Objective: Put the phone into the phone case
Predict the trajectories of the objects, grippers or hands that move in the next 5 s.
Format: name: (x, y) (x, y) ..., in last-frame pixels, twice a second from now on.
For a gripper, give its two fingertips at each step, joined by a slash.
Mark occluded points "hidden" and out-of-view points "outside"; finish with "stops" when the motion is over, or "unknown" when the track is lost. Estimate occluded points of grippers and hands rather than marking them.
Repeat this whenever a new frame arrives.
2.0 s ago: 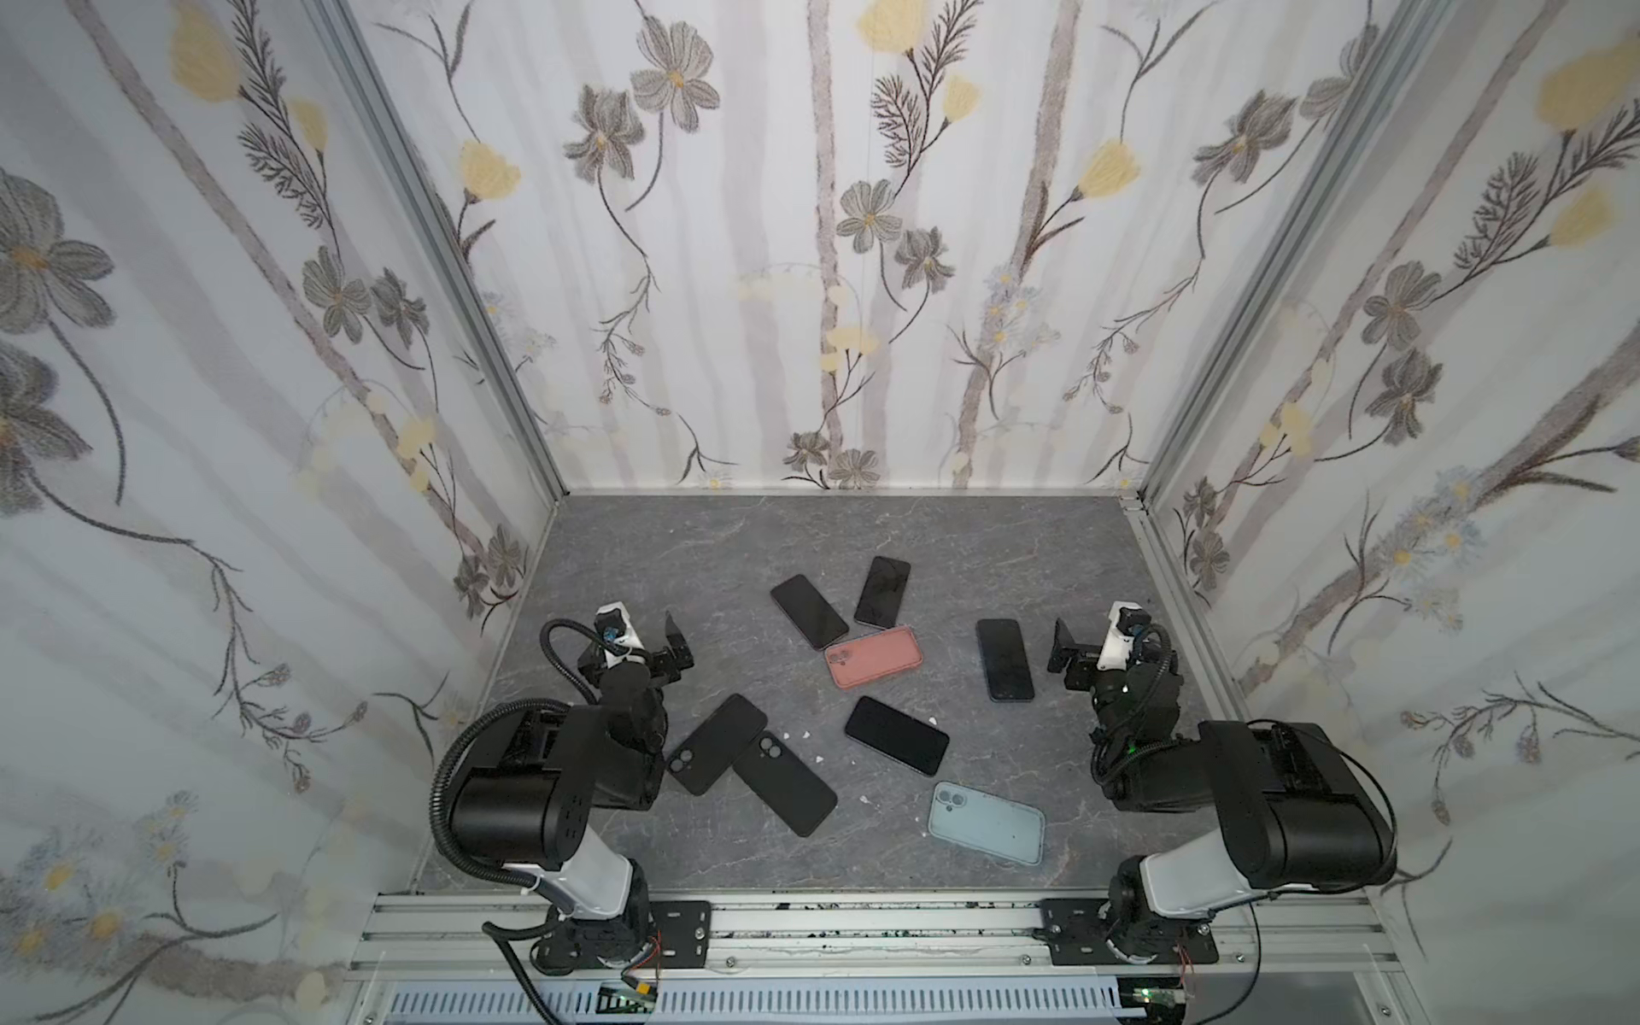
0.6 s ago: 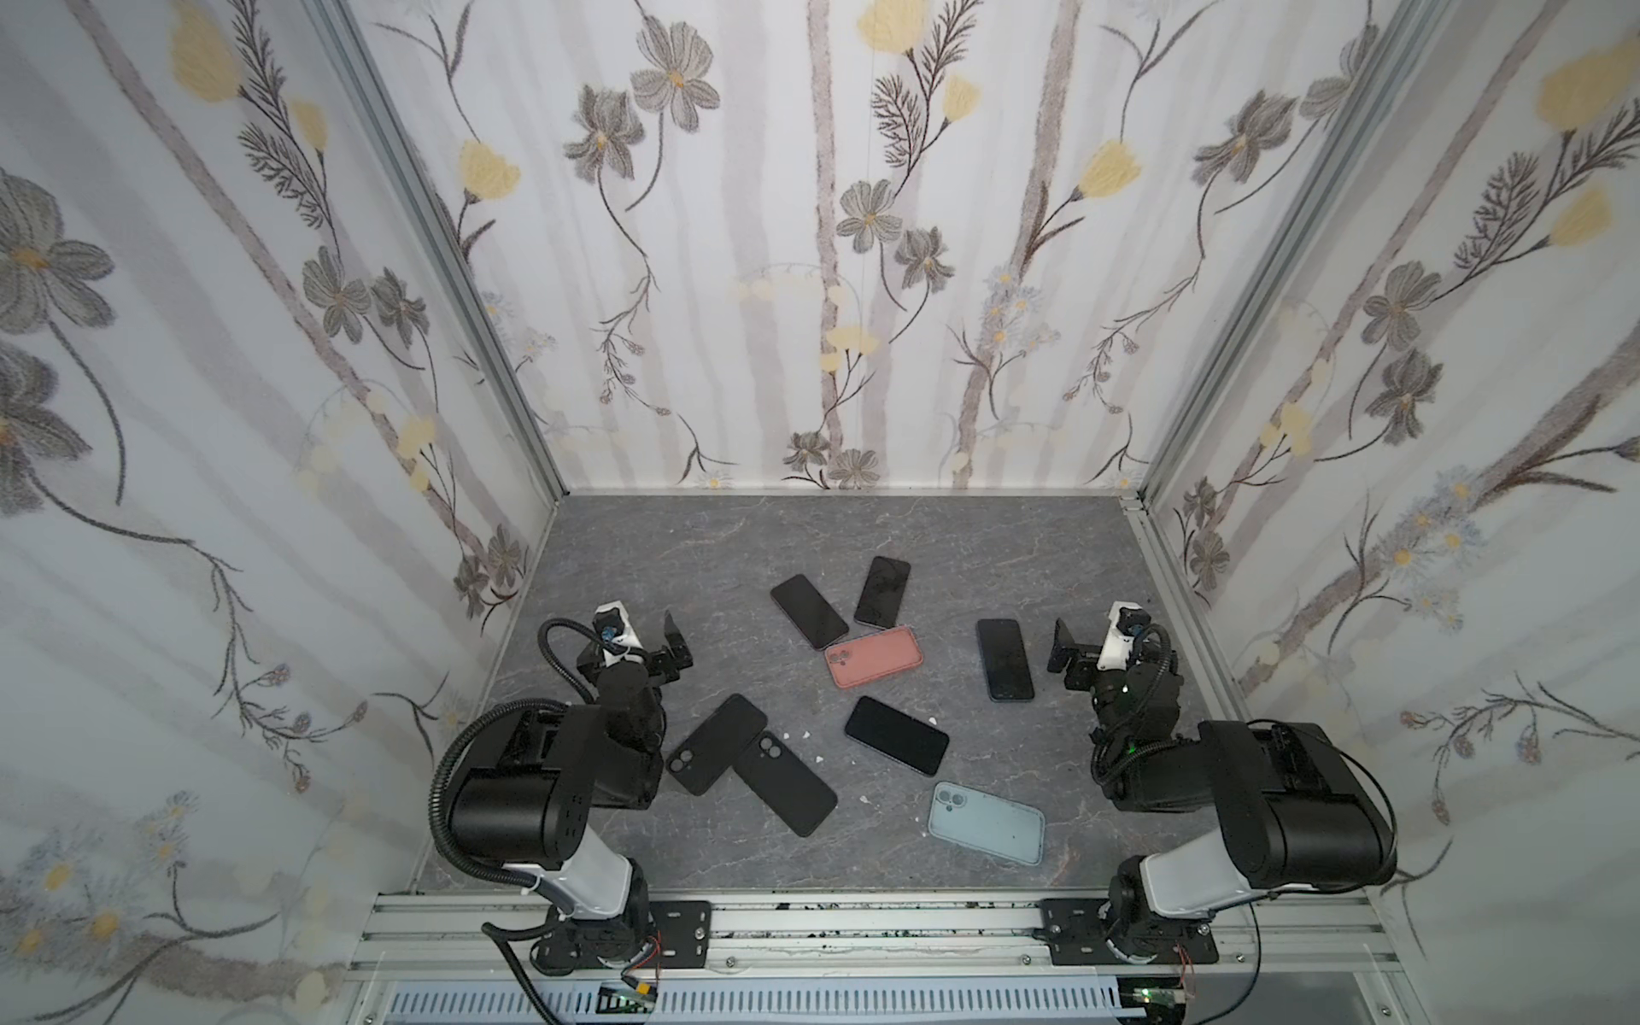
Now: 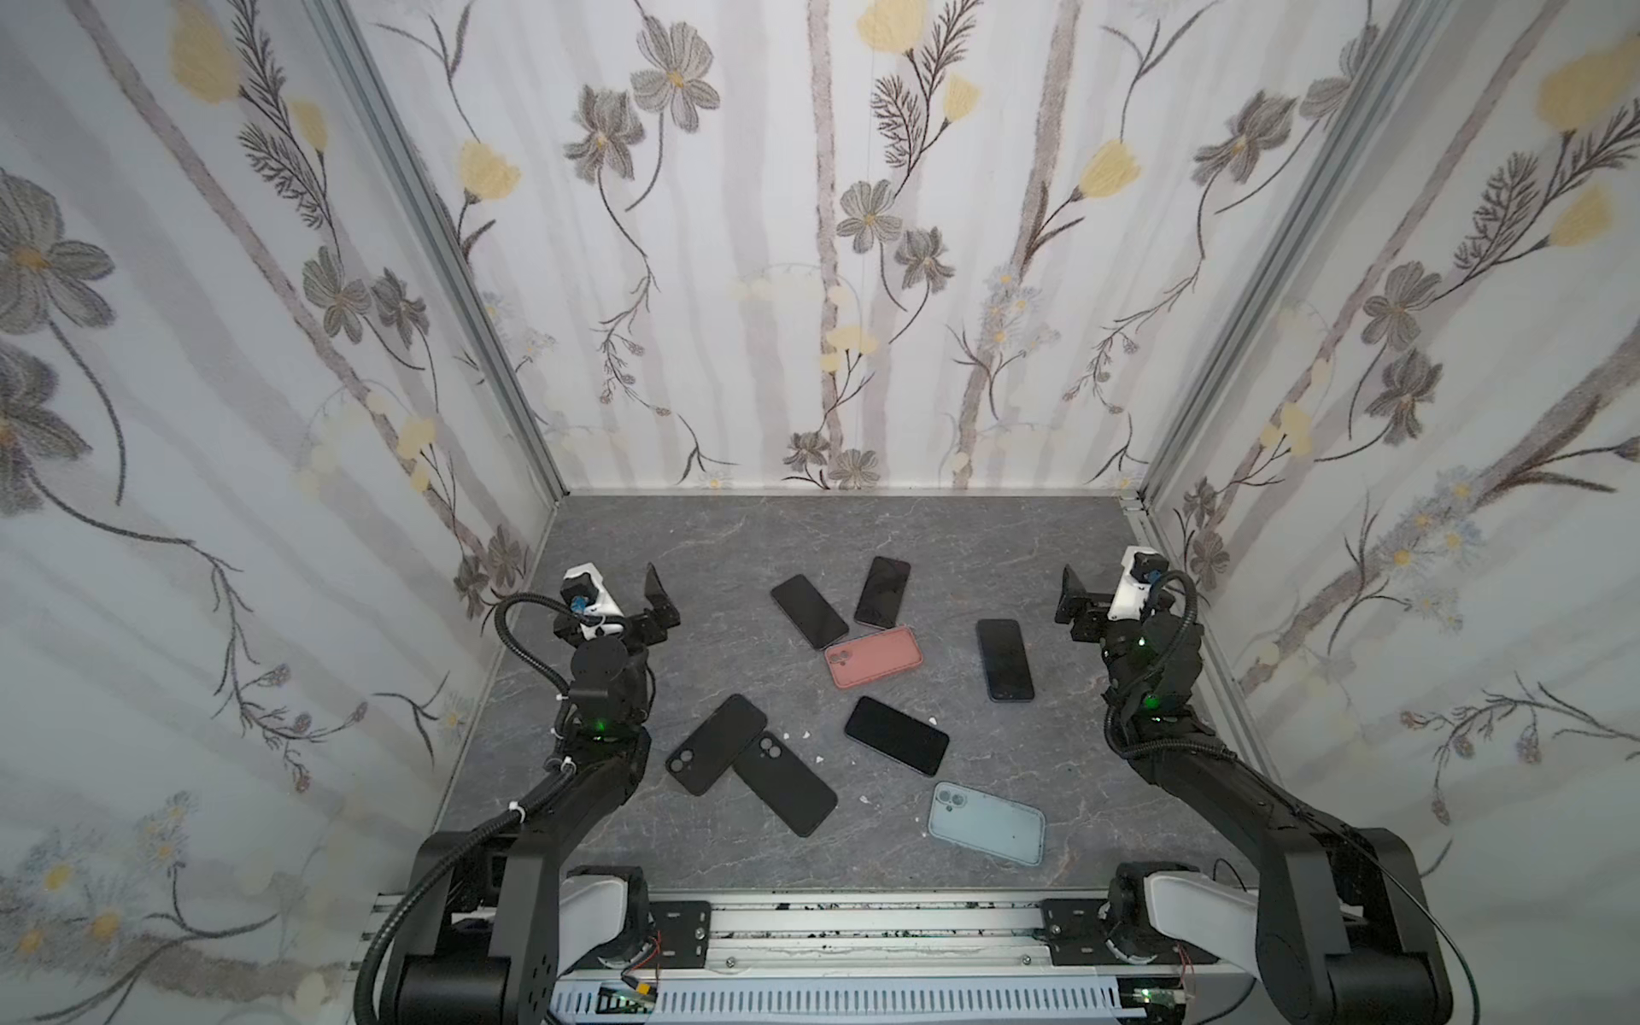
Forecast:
left gripper: (577, 571)/(651, 564) (664, 538)/(730, 531) (778, 601)/(819, 596) (838, 667)/(860, 651) (846, 683)/(858, 652) (848, 686)/(851, 649) (843, 684)/(846, 646) (832, 679)/(842, 640) (822, 674)/(837, 635) (784, 684)/(815, 658) (769, 707)/(810, 694)
right gripper: (1066, 566)/(1138, 569) (1017, 568)/(1079, 569) (975, 597)/(1023, 597) (955, 629)/(990, 622) (948, 643)/(976, 630) (941, 649)/(969, 634) (932, 665)/(961, 646) (918, 694)/(949, 668) (905, 724)/(937, 691) (901, 746)/(930, 709) (907, 758)/(929, 718)

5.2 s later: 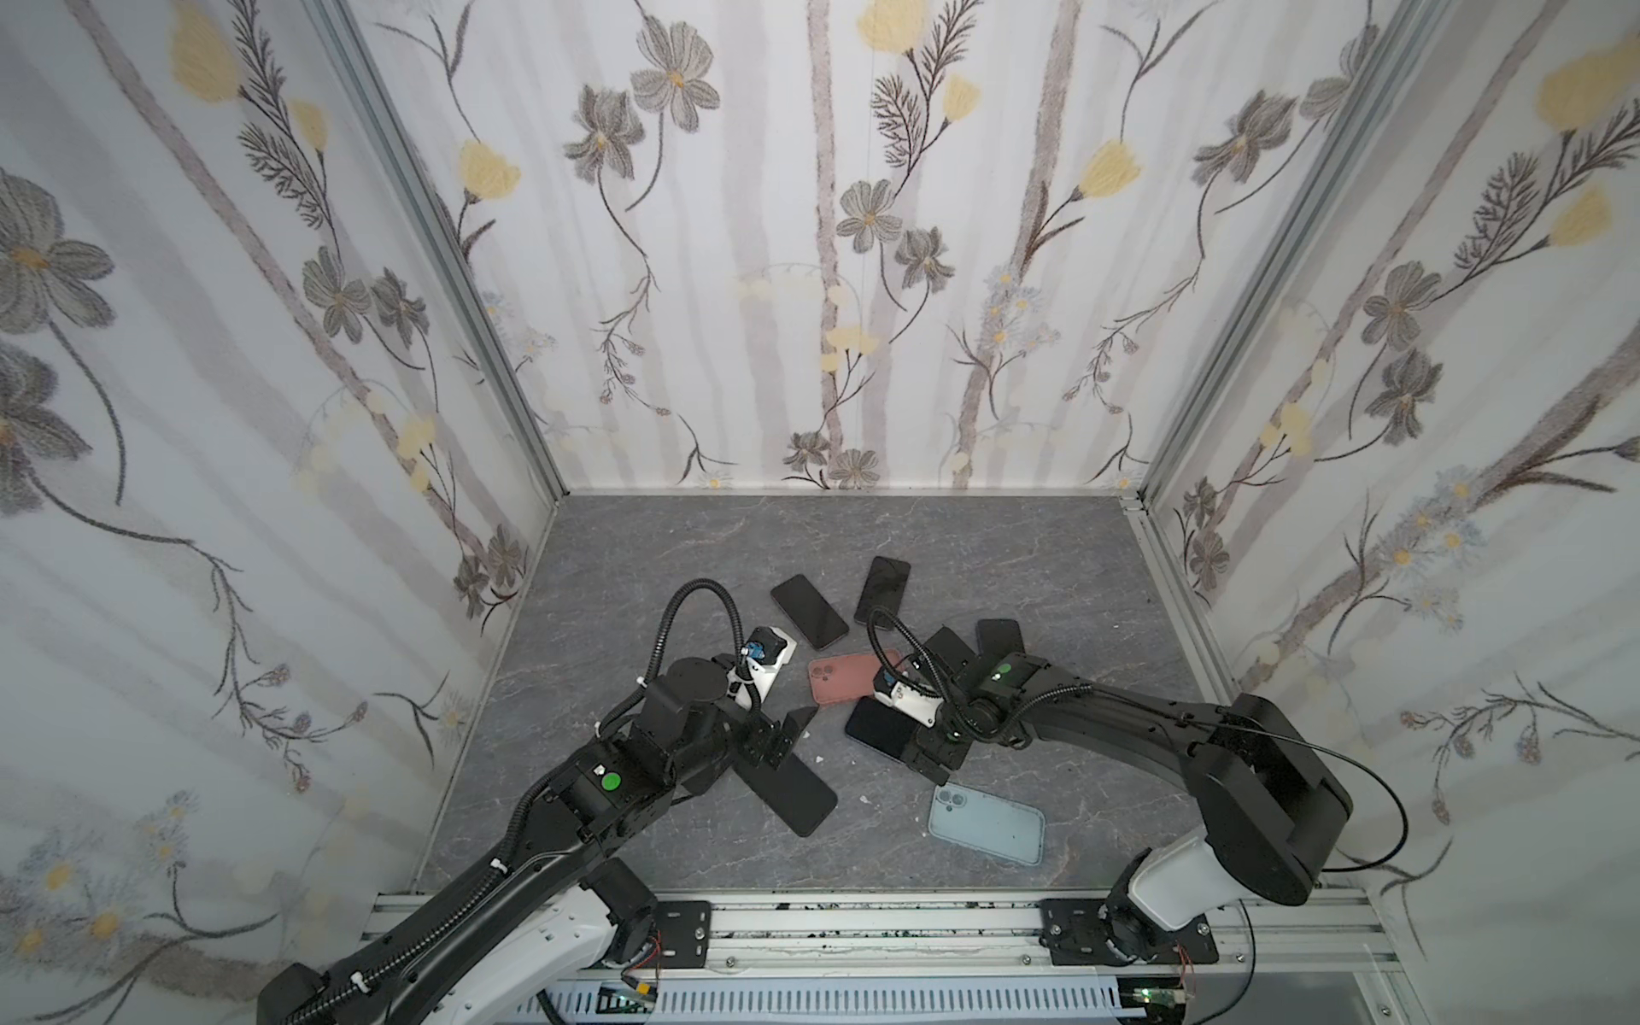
black phone: (897, 733) (897, 733) (897, 734) (897, 735) (902, 733) (910, 728) (910, 702) (905, 687) (893, 682) (881, 678) (863, 670)
left gripper: (774, 717)/(815, 707) (782, 725)/(825, 717) (782, 725)/(824, 719) (782, 725)/(823, 720) (784, 717)/(825, 710) (787, 705)/(828, 694) (817, 694)/(840, 666) (835, 692)/(851, 666) (840, 683)/(850, 662) (844, 675)/(849, 658) (832, 667)/(835, 652)
right gripper: (910, 761)/(930, 720) (905, 764)/(928, 720) (904, 761)/(925, 721) (902, 759)/(923, 722) (907, 756)/(927, 720) (915, 751)/(935, 715) (915, 733)/(938, 694) (905, 720)/(930, 679) (898, 719)/(926, 677) (892, 718)/(922, 675) (878, 687)/(910, 650)

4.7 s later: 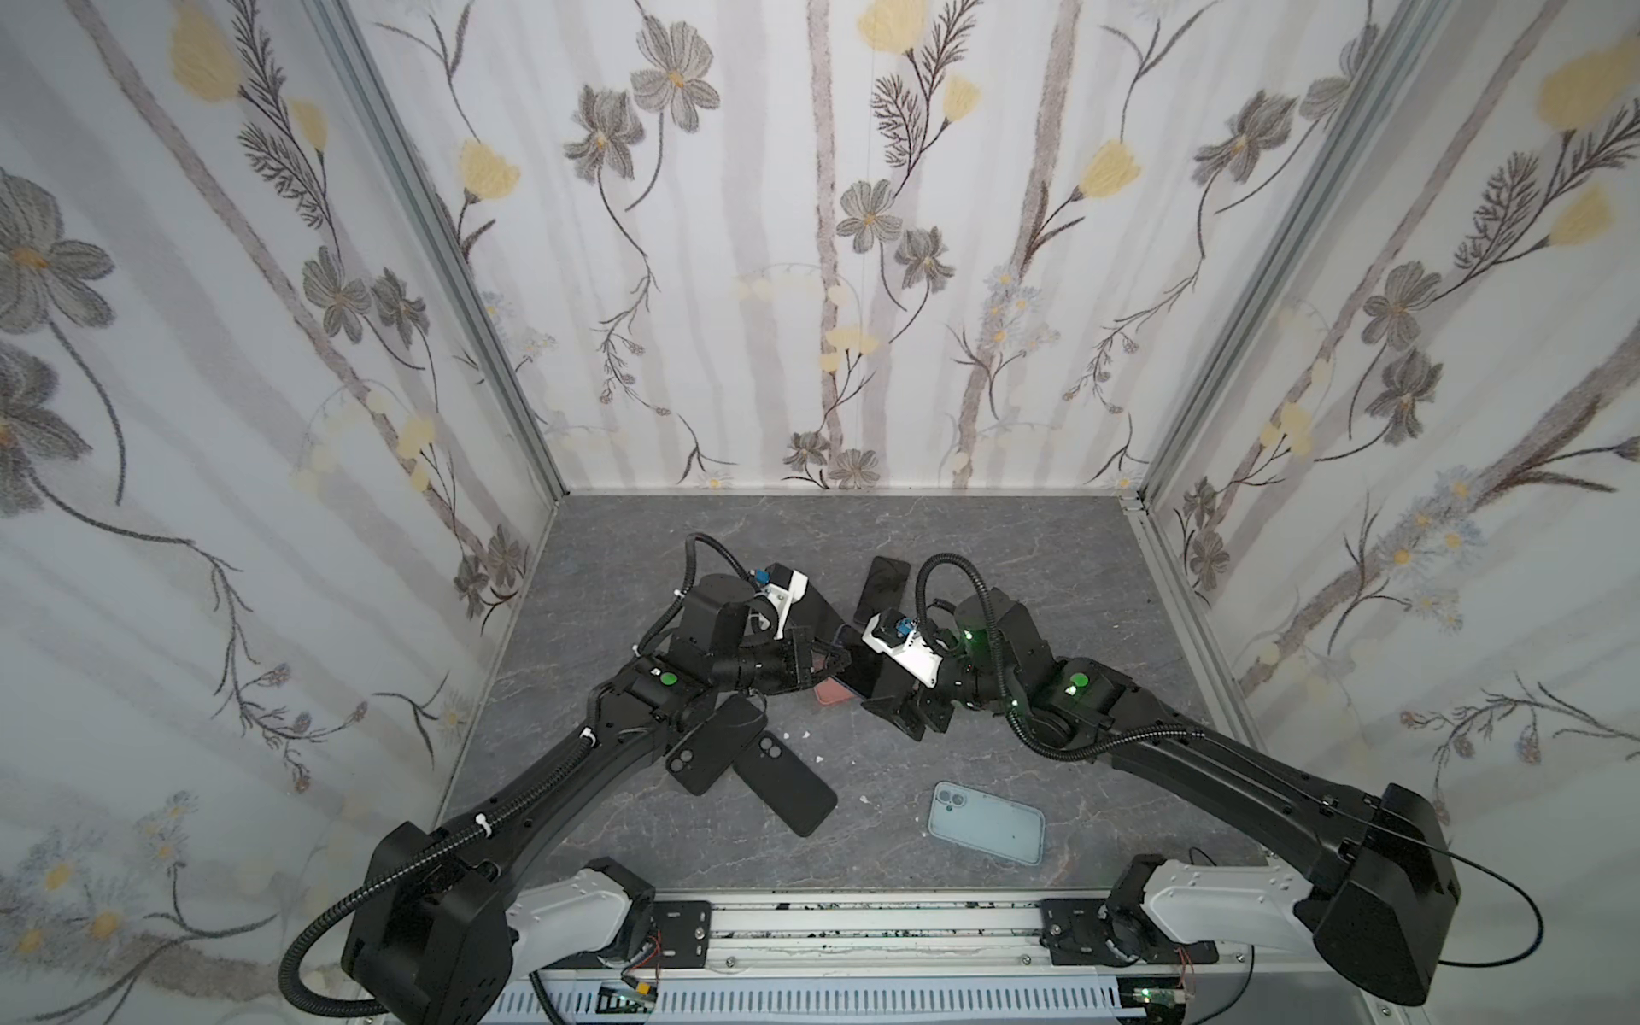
black phone: (876, 676) (854, 665) (832, 654) (810, 643) (831, 611) (851, 585) (864, 571) (871, 569) stops
left gripper: (846, 671)/(848, 656) (823, 665)/(826, 649) (799, 658)/(804, 642) (776, 651)/(782, 635) (796, 620)/(801, 607) (813, 595)/(817, 582) (823, 582)/(825, 569) stops
right gripper: (889, 717)/(920, 674) (870, 667)/(904, 635) (852, 617)/(887, 595) (833, 566)/(871, 556) (902, 570)/(934, 598) (949, 576)/(979, 629) (961, 582)/(994, 638) (917, 587)/(933, 607) (907, 582)/(917, 592) stops

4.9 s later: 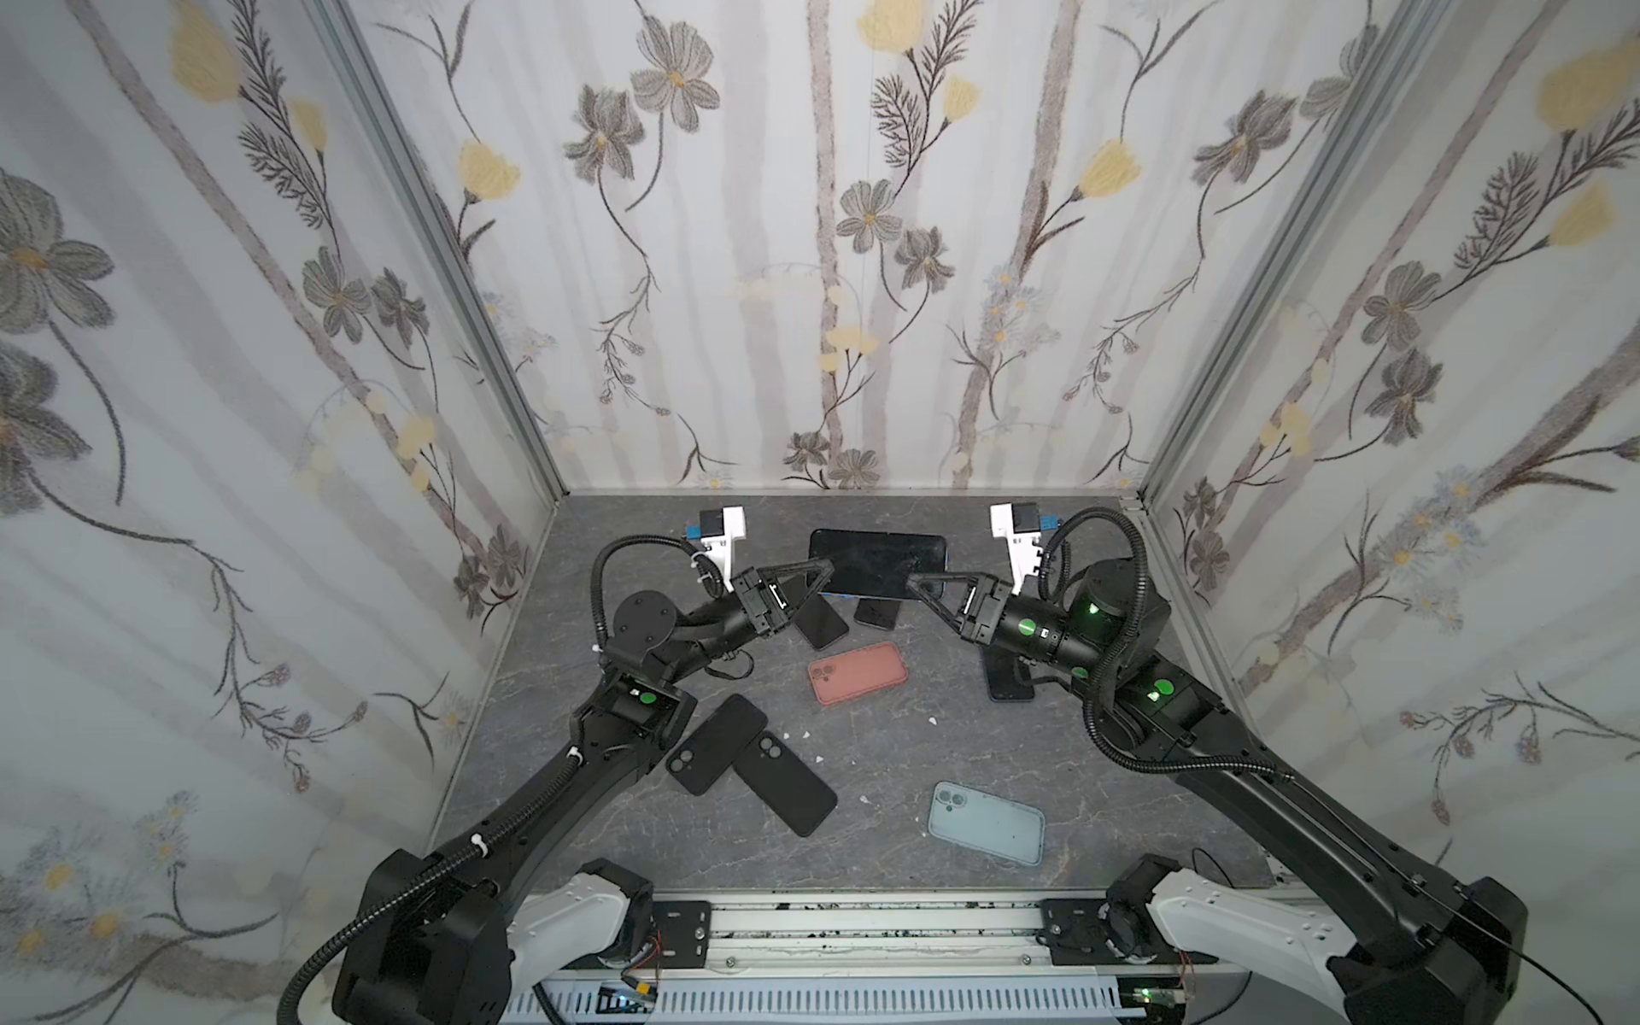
black phone: (876, 564) (879, 566) (879, 561) (870, 557) (893, 571) (903, 599) (907, 629) (911, 645) (914, 648) (918, 659) (910, 675)
pink phone case: (856, 674) (856, 674) (856, 674) (856, 674) (856, 674) (856, 674) (862, 672) (871, 670) (877, 669) (880, 686) (881, 697)
left gripper: (830, 571)/(830, 561) (833, 574)/(833, 564) (830, 571)/(828, 559) (790, 563)/(794, 544) (788, 619)/(795, 597) (806, 679)/(809, 650) (821, 703)/(820, 665) (828, 705)/(827, 662) (838, 699)/(835, 657) (840, 702)/(839, 663) (835, 709)/(839, 673)
right gripper: (907, 577)/(917, 589) (910, 579)/(917, 592) (910, 574)/(917, 584) (901, 570)/(909, 580) (923, 583)/(929, 594) (932, 599)/(937, 611) (930, 620)/(935, 633) (933, 637)/(938, 648) (935, 641)/(940, 651) (937, 651)/(942, 663) (929, 669)/(934, 682)

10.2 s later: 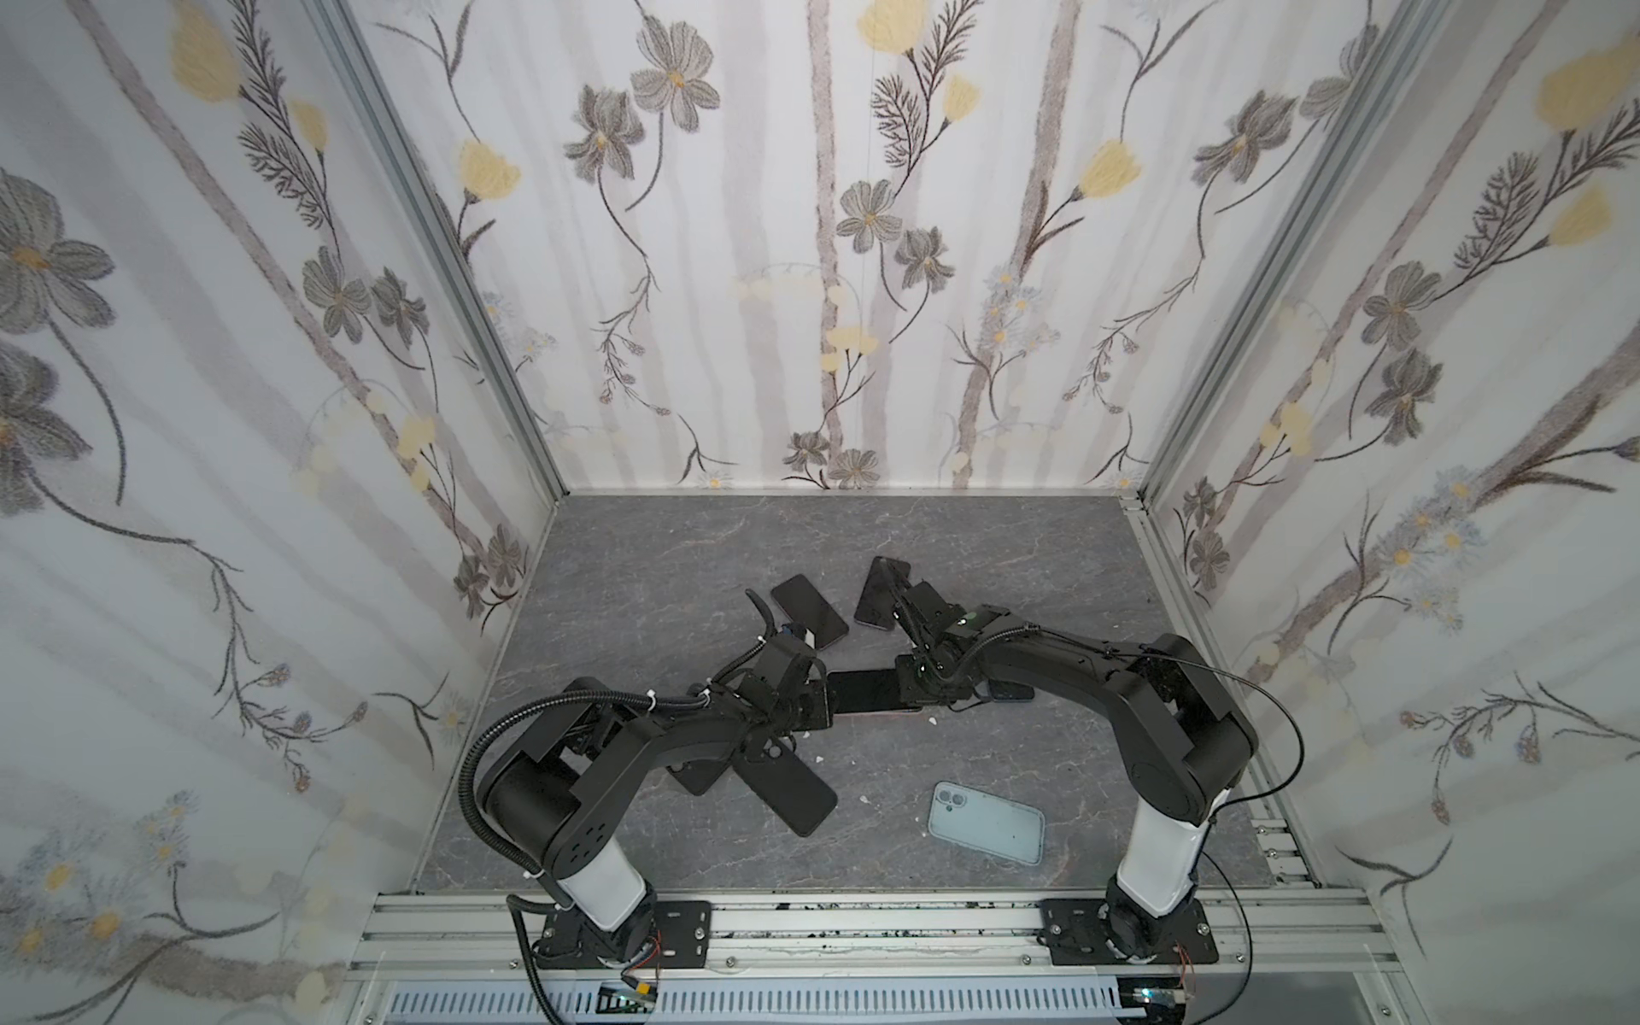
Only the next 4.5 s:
left gripper: (828, 723)/(825, 676) (828, 715)/(828, 671) (830, 715)/(830, 671) (823, 689)/(823, 659) (823, 697)/(823, 666) stops
right gripper: (899, 669)/(905, 700) (897, 669)/(902, 700) (897, 669)/(902, 700) (899, 653)/(905, 682) stops

